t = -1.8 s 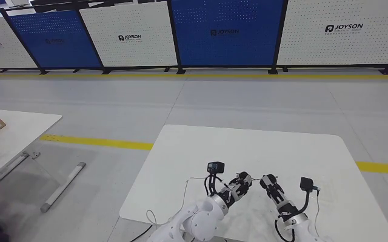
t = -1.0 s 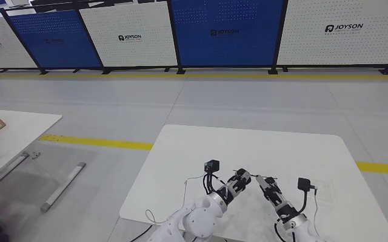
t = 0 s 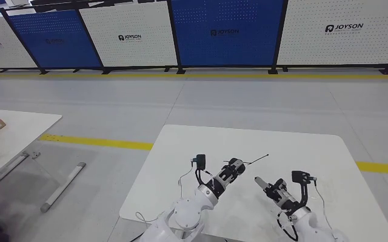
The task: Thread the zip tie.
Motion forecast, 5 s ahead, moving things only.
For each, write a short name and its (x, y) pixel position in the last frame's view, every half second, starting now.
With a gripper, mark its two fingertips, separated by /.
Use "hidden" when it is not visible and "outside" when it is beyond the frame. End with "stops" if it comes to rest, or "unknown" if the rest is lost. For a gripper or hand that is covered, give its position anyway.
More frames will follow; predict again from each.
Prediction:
black zip tie: (247, 162) (249, 162) (250, 162) (253, 163) (256, 164) (259, 165) (261, 168) stops
robot's left gripper: (241, 160)/(242, 159) (243, 160)/(243, 159) (243, 159)/(243, 159) (247, 161)/(247, 161) (248, 160)/(248, 160) (253, 163)/(253, 162) (255, 165)/(255, 164) stops
robot's right gripper: (255, 179)/(275, 182) (247, 188)/(270, 181) (249, 186)/(272, 178) (250, 185)/(275, 176) (252, 178)/(280, 173) (252, 175)/(276, 170) (252, 172)/(267, 168) (252, 171)/(265, 168) (255, 170)/(265, 167) (260, 168)/(260, 168) (258, 170)/(258, 169)

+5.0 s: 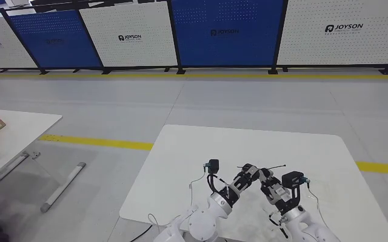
black zip tie: (262, 168) (263, 169) (263, 170) (258, 169) (259, 169) (258, 169) (254, 168) (252, 168) (241, 161) (238, 164) (230, 160)
robot's left gripper: (256, 166)/(256, 166) (257, 166)/(257, 166) (257, 167)/(257, 167) (257, 167)/(257, 167) (259, 167)/(259, 167) (258, 166)/(258, 165) (257, 164)/(258, 164) (259, 166)/(259, 166) (242, 157)/(242, 157) (239, 161)/(239, 161) (228, 154)/(228, 154)
robot's right gripper: (258, 170)/(258, 169) (254, 172)/(264, 168) (255, 171)/(264, 168) (261, 168)/(261, 168) (257, 169)/(258, 169) (257, 170)/(257, 170) (256, 170)/(256, 170) (255, 169)/(255, 169) (268, 170)/(287, 166) (289, 170)/(310, 169) (326, 165)/(335, 171)

